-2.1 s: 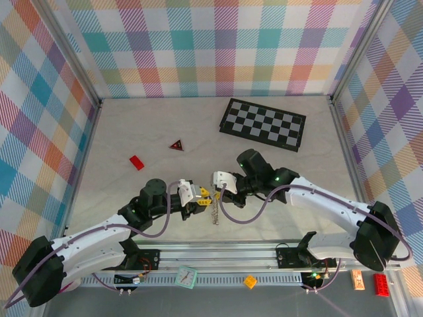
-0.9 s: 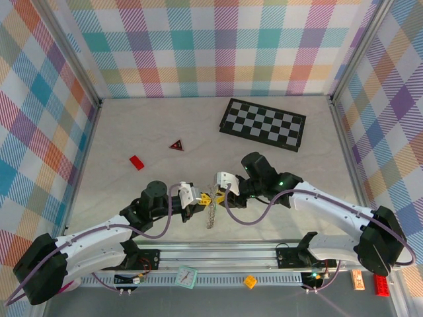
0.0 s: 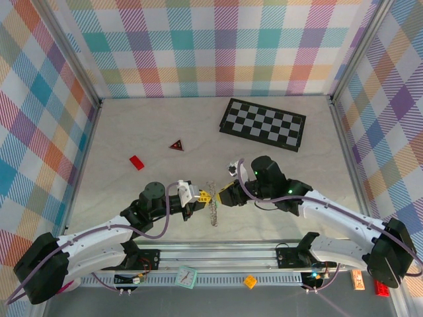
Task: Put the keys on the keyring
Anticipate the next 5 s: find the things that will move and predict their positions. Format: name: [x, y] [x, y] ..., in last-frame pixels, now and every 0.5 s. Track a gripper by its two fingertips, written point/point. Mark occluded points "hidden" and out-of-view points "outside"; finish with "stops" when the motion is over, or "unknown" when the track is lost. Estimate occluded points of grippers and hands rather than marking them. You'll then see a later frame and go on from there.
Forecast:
robot's right gripper: [216, 196]/[220, 193] [216, 200]/[219, 198] [217, 198]/[217, 198] [217, 201]/[218, 200] [220, 198]/[222, 190] [216, 198]/[216, 189] [214, 202]/[214, 195] [213, 200]/[213, 199] [213, 198]/[213, 198] [215, 205]/[215, 197] [215, 204]/[215, 196]

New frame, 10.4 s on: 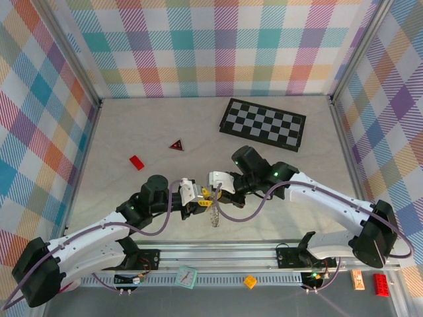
key with green tag: hidden hidden [216, 202] [217, 203] [220, 206] [223, 210] [222, 212] stops
key with black tag: hidden [208, 209] [208, 209] [208, 209] [211, 208] [215, 207] [217, 209] [214, 210] [207, 212] stops

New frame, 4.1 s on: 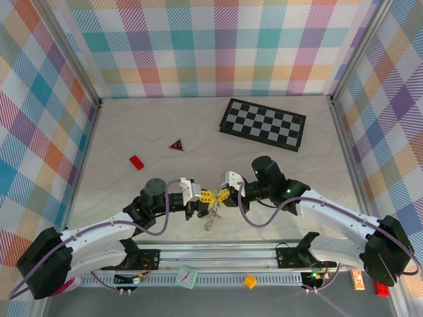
large metal keyring disc: [214, 207] [213, 208] [213, 208] [213, 206] [214, 205] [213, 202] [214, 199] [218, 195] [222, 191] [187, 204] [190, 203]
key with green tag: [217, 213] [218, 213] [220, 213] [219, 211] [217, 208] [216, 204] [216, 199] [220, 194] [224, 189] [195, 190] hidden
key with black tag: [205, 213] [207, 212] [209, 210] [209, 208] [209, 207] [208, 206] [209, 202] [214, 198] [218, 194] [174, 214] [167, 207]
robot's left gripper: [216, 199]/[216, 199] [213, 196]/[214, 200] [212, 201]/[212, 201] [212, 200]/[212, 200] [212, 199]/[212, 199] [212, 196]/[212, 196] [212, 193]/[212, 193] [210, 194]/[210, 194] [204, 182]/[208, 190] [140, 160]/[154, 161] [139, 163]/[154, 162]
robot's right gripper: [217, 200]/[217, 200] [218, 198]/[218, 197] [216, 201]/[216, 201] [221, 205]/[221, 198] [221, 210]/[222, 202] [213, 206]/[214, 197] [212, 198]/[213, 196] [218, 194]/[218, 194] [222, 187]/[222, 186] [190, 191]/[190, 190] [210, 190]/[210, 190]

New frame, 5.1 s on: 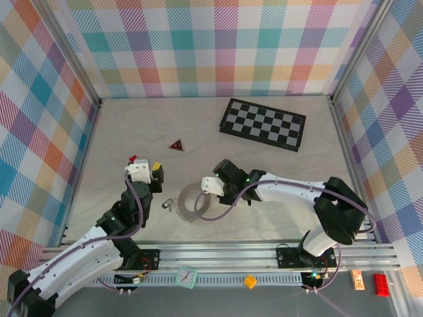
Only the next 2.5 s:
large metal keyring disc: [194, 201] [201, 202] [208, 202] stops
key with black tag: [168, 204] [175, 200] [181, 197] stops
robot's left gripper: [141, 164]/[155, 163] [135, 165]/[157, 163] [126, 161]/[152, 158] [131, 164]/[154, 163] [134, 161]/[157, 159] [132, 157]/[154, 154]
robot's right gripper: [219, 193]/[219, 192] [241, 195]/[241, 194] [246, 180]/[256, 167] [278, 168]/[296, 166] [280, 150]/[297, 149] [280, 151]/[297, 151]

